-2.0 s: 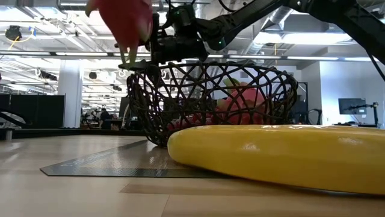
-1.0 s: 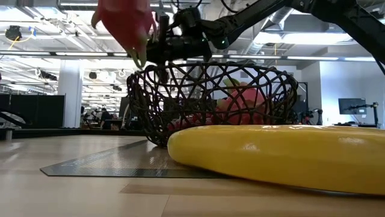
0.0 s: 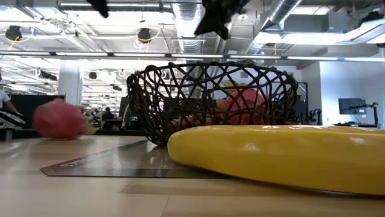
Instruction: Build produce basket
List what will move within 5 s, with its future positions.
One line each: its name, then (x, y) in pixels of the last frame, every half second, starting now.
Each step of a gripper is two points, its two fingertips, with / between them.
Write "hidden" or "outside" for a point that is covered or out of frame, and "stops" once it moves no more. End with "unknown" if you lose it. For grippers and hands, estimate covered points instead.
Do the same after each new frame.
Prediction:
robot's left gripper: (108, 17)/(108, 16) (83, 49)/(85, 49) (82, 80)/(83, 80) (78, 88)/(82, 88) (73, 107)/(78, 107) (80, 112)/(85, 112) (91, 115)/(92, 115) (91, 115)/(91, 115) (98, 107)/(98, 107) (89, 73)/(89, 73) (79, 88)/(82, 86)
robot's right gripper: (193, 33)/(193, 33) (210, 28)/(210, 28) (234, 7)/(234, 9) (240, 13)/(241, 18) (240, 10)/(242, 19) (240, 10)/(241, 19) (240, 10)/(241, 19) (240, 10)/(241, 19) (240, 10)/(241, 19) (239, 10)/(241, 18) (239, 7)/(240, 16)

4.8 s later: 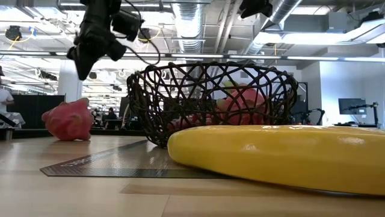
pink dragon fruit: (69, 121) (69, 121) (76, 120) (84, 120) (82, 120) (78, 121) (78, 121) (78, 121) (77, 121) (80, 115) (98, 93)
robot's left gripper: (82, 79)/(83, 78) (85, 94)/(90, 91) (74, 101)/(80, 98) (86, 107)/(92, 104) (111, 94)/(117, 87) (96, 96)/(103, 91) (90, 98)/(97, 92) (90, 98)/(96, 94) (90, 107)/(95, 103) (92, 108)/(92, 107) (125, 65)/(125, 65)
robot's right gripper: (239, 9)/(241, 18) (238, 6)/(239, 15) (237, 4)/(239, 13) outside/(234, 8) outside/(234, 8) outside/(234, 8) outside/(234, 8) outside/(234, 8) outside/(234, 8) outside/(234, 8) (235, 8)/(237, 15)

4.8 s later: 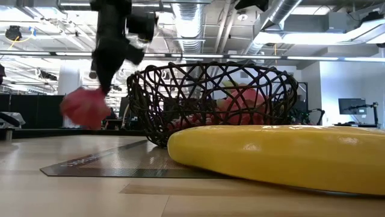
pink dragon fruit: (86, 107) (117, 72) (147, 36) (175, 64) (186, 107) (187, 103) (186, 107) stops
robot's left gripper: (103, 96)/(103, 96) (143, 21)/(143, 21) (155, 15)/(155, 15) (188, 42)/(188, 42) (204, 84)/(204, 84) (208, 84)/(208, 83) (203, 71)/(203, 70) (171, 32)/(172, 31) (130, 23)/(133, 23) (121, 25)/(123, 26) (120, 26)/(123, 26)
robot's right gripper: outside/(235, 9) (234, 15)/(236, 19) (229, 20)/(230, 22) (240, 30)/(242, 31) (248, 28)/(250, 30) (250, 28)/(251, 29) (266, 27)/(267, 29) (288, 22)/(290, 24) (324, 67)/(328, 68) (336, 94)/(351, 95) (337, 133)/(347, 132)

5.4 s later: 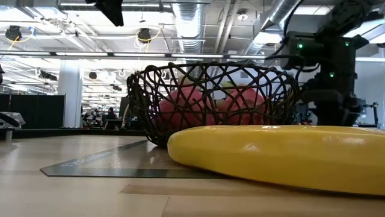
green-tipped banana: hidden (358, 136) (335, 63) (277, 17) (242, 43) (216, 69) (216, 89) (218, 97) stops
robot's left gripper: (118, 26)/(122, 26) (115, 27)/(119, 27) (111, 29)/(114, 29) stops
robot's right gripper: (327, 144)/(336, 144) (336, 149)/(339, 149) (336, 103)/(336, 103) (261, 14)/(261, 14) (221, 37)/(221, 37) (188, 64)/(188, 64) (183, 90)/(183, 90) (191, 96)/(191, 94) (203, 50)/(205, 50) outside/(246, 9) outside

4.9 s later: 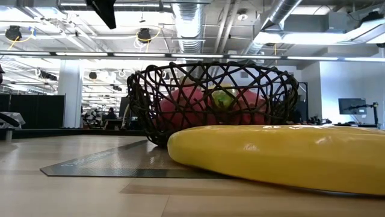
yellow banana: (295, 157) (295, 157) (295, 157) (294, 157) (289, 156) (290, 158) (291, 159) (291, 159) (291, 159) (290, 157) (272, 107)
robot's right gripper: outside outside (345, 109)/outside outside outside outside outside outside outside outside outside

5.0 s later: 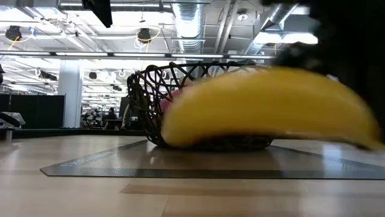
yellow banana: (272, 107) hidden (175, 15) (185, 69) (177, 80) (169, 91) (163, 99) (162, 103) stops
robot's left gripper: (109, 28)/(110, 25) (109, 28)/(110, 25) (106, 28)/(108, 26) (106, 28)/(107, 26) (107, 28)/(108, 26) (107, 28)/(108, 26) (107, 28)/(108, 26) (107, 16)/(107, 16) outside (99, 15)/(99, 15) (128, 19)/(128, 19)
robot's right gripper: outside outside (194, 14)/(194, 14) (192, 71)/(192, 71) (166, 80)/(166, 80) (164, 89)/(164, 89) (155, 83)/(167, 91) (176, 48)/(180, 50) outside outside outside

